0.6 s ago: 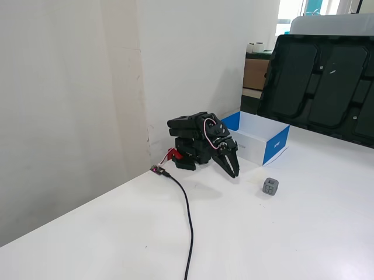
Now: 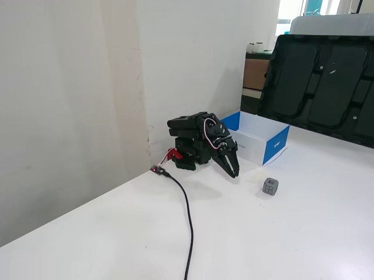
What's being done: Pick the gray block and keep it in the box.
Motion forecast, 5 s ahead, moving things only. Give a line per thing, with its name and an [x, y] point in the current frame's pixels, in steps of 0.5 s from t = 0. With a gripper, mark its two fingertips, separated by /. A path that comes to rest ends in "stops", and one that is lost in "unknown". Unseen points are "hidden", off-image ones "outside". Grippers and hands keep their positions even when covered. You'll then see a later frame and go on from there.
gripper: [235, 178]/[235, 178] [235, 178]/[235, 178] [235, 178]/[235, 178] [235, 178]/[235, 178] [239, 176]/[239, 176] [244, 168]/[244, 168] [249, 170]/[249, 170] [258, 172]/[272, 173] [261, 182]/[277, 186] [263, 185]/[279, 190] [263, 187]/[272, 190]

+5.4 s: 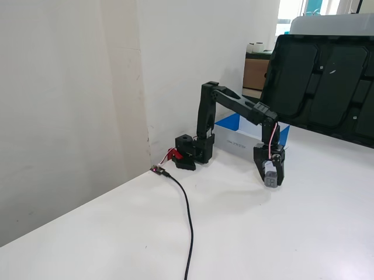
gray block: [271, 179] [283, 144] [275, 115] [264, 121] [254, 126] [244, 132] stops
gripper: [266, 181]/[276, 184] [278, 148]/[287, 147] [270, 121]/[277, 117] [257, 118]/[263, 114] [253, 121]/[263, 114] [268, 132]/[270, 131] [266, 157]/[268, 157] [249, 173]/[251, 173] [244, 176]/[246, 175] [242, 177]/[243, 176] [241, 176]/[242, 176]

